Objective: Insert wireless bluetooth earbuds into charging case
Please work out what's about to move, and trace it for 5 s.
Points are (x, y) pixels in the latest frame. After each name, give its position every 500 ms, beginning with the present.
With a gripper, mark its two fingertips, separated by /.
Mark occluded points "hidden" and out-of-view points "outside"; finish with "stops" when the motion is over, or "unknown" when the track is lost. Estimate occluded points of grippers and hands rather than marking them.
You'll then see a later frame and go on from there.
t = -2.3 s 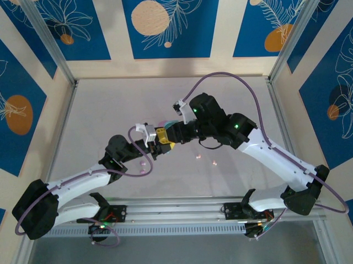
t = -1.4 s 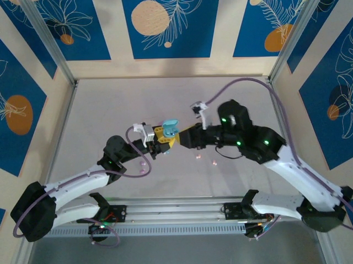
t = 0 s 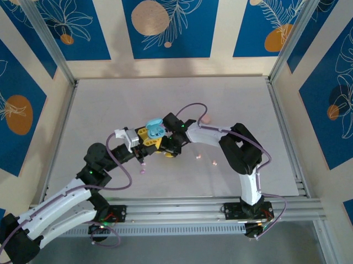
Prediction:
blue earbud: (167, 152) (167, 152) (167, 152) (167, 152) (167, 152) (167, 152) (167, 152) (168, 152) (168, 152) (168, 153) (174, 149)
robot's right gripper: (160, 147)/(169, 150) (163, 147)/(171, 150) (166, 144)/(173, 146) (165, 146)/(171, 146) (168, 146)/(172, 146) (167, 146)/(172, 146) (167, 146)/(172, 145) (168, 145)/(173, 144) (167, 146)/(172, 145) (168, 146)/(172, 146) (173, 145)/(176, 145)

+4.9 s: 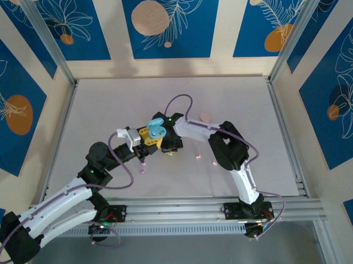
blue charging case: (157, 128) (161, 128) (163, 129) (166, 130) (168, 131) (168, 131) (168, 131) (168, 131) (168, 131) (167, 130) (170, 133)
blue earbud: (170, 153) (192, 133) (185, 133) (179, 134) (172, 134) (172, 134) (172, 134) (173, 134) (172, 135) (172, 134) (174, 136)
robot's left gripper: (156, 129)/(160, 136) (161, 129)/(164, 135) (169, 132)/(172, 139) (169, 133)/(172, 139) (169, 133)/(172, 139) (169, 132)/(172, 139) (169, 133)/(172, 139) (169, 132)/(172, 138) (169, 132)/(172, 138) (169, 132)/(171, 138) (170, 135)/(173, 141)
robot's right gripper: (171, 147)/(174, 146) (193, 124)/(196, 125) (183, 117)/(185, 117) (174, 121)/(176, 122) (172, 124)/(174, 124) (173, 123)/(176, 124) (173, 124)/(176, 124) (176, 121)/(181, 121) (174, 123)/(177, 124) (177, 121)/(181, 121) (182, 112)/(189, 114)

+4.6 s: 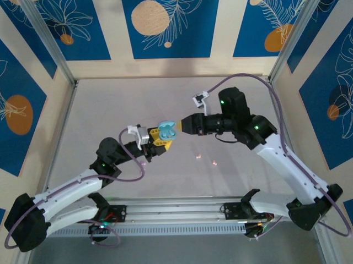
blue charging case: (167, 130) (170, 133) (170, 134) (170, 135) (170, 134) (183, 125) (185, 122) stops
robot's left gripper: (168, 132)/(171, 138) (171, 134)/(173, 141) (171, 133)/(173, 140) (171, 133)/(173, 139) (171, 132)/(173, 139) (166, 128)/(174, 143) (151, 122)/(168, 131) (138, 125)/(158, 130) (140, 127)/(160, 133) (145, 128)/(163, 136) (148, 129)/(166, 137)
robot's right gripper: (180, 119)/(184, 120) (180, 111)/(187, 114) (175, 121)/(182, 124) (171, 128)/(175, 132) (171, 128)/(172, 130) (185, 119)/(186, 121) (193, 125)/(195, 128) (188, 117)/(190, 119) (187, 118)/(192, 122) (195, 117)/(203, 120) (207, 111)/(216, 112)

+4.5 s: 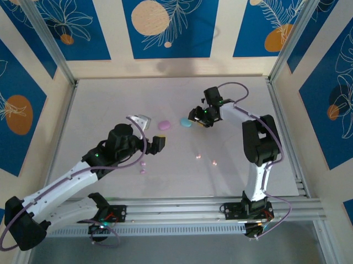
pink charging case: hidden hidden hidden (205, 119) (205, 119) (192, 122) (187, 130) (184, 133) stops
robot's left gripper: (145, 128)/(163, 136) (148, 129)/(166, 137) (149, 129)/(166, 138) (151, 127)/(168, 136) (149, 126)/(167, 134) (150, 124)/(167, 131) (167, 127)/(177, 134) (174, 130)/(181, 134) (179, 131)/(183, 133) (180, 131)/(183, 132) (181, 127)/(183, 128)
robot's right gripper: (195, 117)/(203, 120) (207, 111)/(216, 112) (205, 114)/(215, 114) (204, 119)/(213, 117) (206, 119)/(212, 117) (193, 116)/(199, 112) (185, 132)/(189, 124) (182, 134)/(186, 126) (181, 132)/(185, 125) (181, 130)/(186, 123) (188, 131)/(196, 120)

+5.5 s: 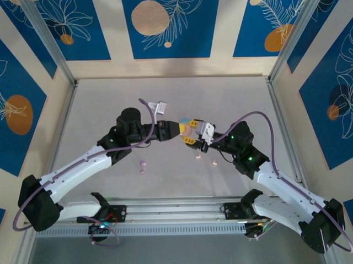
pink charging case: (185, 130) (184, 130) (179, 131) (177, 136) (177, 136) (177, 136) (177, 135) (178, 135) (176, 132) (175, 129) (175, 128)
robot's left gripper: (183, 127)/(185, 127) (180, 126)/(185, 127) (168, 130)/(173, 141) (174, 132)/(176, 143) (175, 134)/(177, 143) (175, 135)/(177, 142) (175, 135)/(177, 142) (176, 137)/(177, 143) (174, 134)/(176, 140) (173, 131)/(175, 136) (174, 130)/(176, 135)
robot's right gripper: (186, 128)/(192, 118) (187, 125)/(190, 118) (181, 130)/(182, 123) (180, 135)/(180, 129) (178, 136)/(178, 129) (178, 136)/(179, 129) (180, 135)/(181, 126) (181, 125)/(185, 118) (185, 120)/(191, 115) (206, 111)/(213, 114) (213, 141)/(220, 146)

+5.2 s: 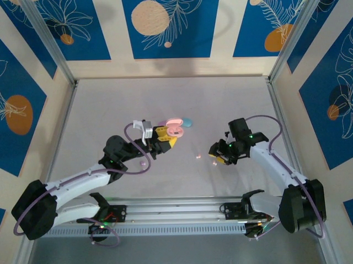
pink earbud: (215, 163) (215, 163) (215, 163) (215, 163) (215, 163) (211, 158) (202, 146) (194, 136) (191, 134) (180, 134) (174, 136)
robot's right gripper: (215, 152)/(222, 156) (217, 154)/(225, 155) (216, 156)/(222, 156) (217, 157)/(221, 157) (217, 158)/(221, 158) (218, 157)/(221, 157) (204, 134)/(207, 136) (194, 126)/(195, 128) (191, 123)/(191, 125) (178, 123)/(179, 124) (174, 125)/(176, 126)

